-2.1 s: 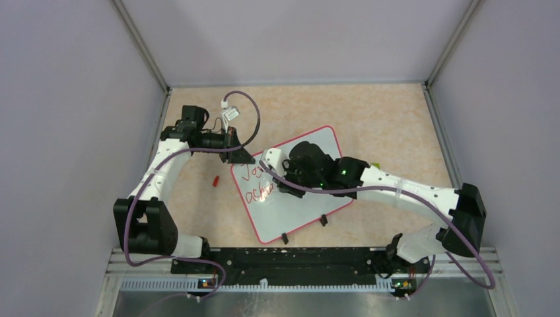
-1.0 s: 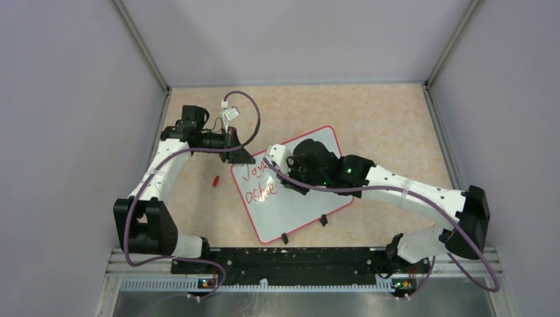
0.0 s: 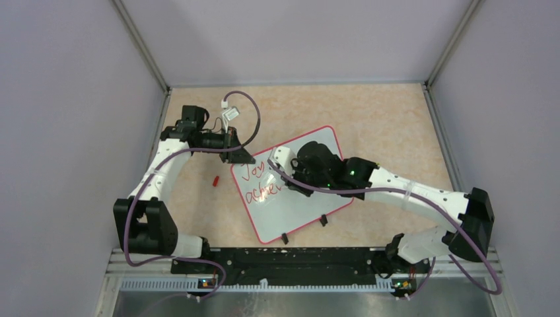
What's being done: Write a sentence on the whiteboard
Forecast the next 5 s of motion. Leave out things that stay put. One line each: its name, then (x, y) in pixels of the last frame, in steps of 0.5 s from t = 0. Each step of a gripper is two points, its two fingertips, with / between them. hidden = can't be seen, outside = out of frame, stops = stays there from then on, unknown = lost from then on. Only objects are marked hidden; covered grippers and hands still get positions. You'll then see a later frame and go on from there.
white marker with red tip: (291, 186) (292, 185) (294, 184) (295, 183) (295, 180) (294, 179) (295, 183) (298, 186) (302, 181) (302, 179) (299, 176)
robot's right gripper: (290, 184)/(291, 183) (289, 179)/(289, 177) (293, 183)/(293, 182) (293, 183)/(294, 181) (295, 178)/(296, 176) (293, 177)/(294, 176) (293, 184)/(294, 183) (297, 185)/(298, 184) (301, 179)/(302, 178) (300, 178)/(300, 177) (297, 174)/(297, 173)

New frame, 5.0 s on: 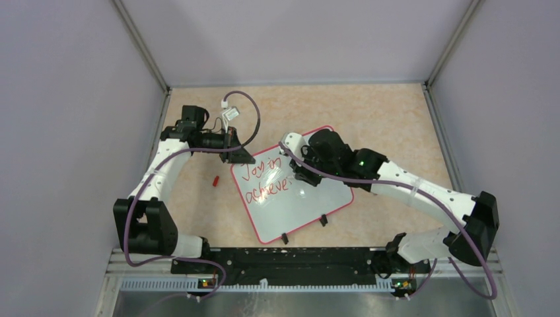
white marker with red tip: (299, 176) (302, 180) (303, 181) (305, 180) (306, 178) (306, 174) (309, 177) (311, 175) (312, 172) stops
robot's right gripper: (297, 174)/(297, 173) (301, 181)/(302, 180) (299, 176)/(299, 174) (302, 175)/(303, 173) (303, 178)/(303, 176) (304, 171)/(304, 169) (306, 176)/(307, 174) (310, 175)/(311, 174) (309, 174)/(310, 173) (313, 170)/(314, 169) (309, 168)/(310, 166)

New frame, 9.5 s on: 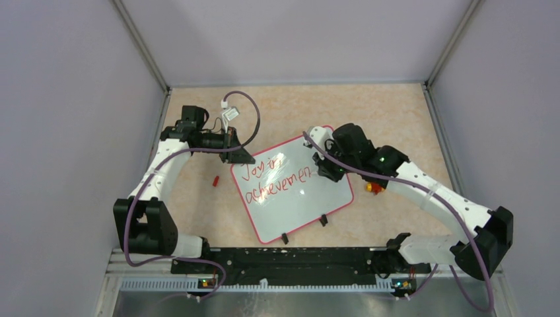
white marker with red tip: (322, 172) (326, 167) (330, 163) (326, 157) (328, 166) (331, 171) (331, 166) (315, 195) (310, 200) (298, 205) (290, 208)
robot's right gripper: (320, 171)/(321, 169) (321, 167)/(322, 166) (328, 161)/(329, 160) (322, 154)/(323, 152) (325, 164)/(326, 163) (329, 172)/(330, 170) (329, 164)/(330, 163) (310, 192)/(311, 191) (307, 200)/(307, 198) (294, 205)/(294, 203) (287, 209)/(287, 207)

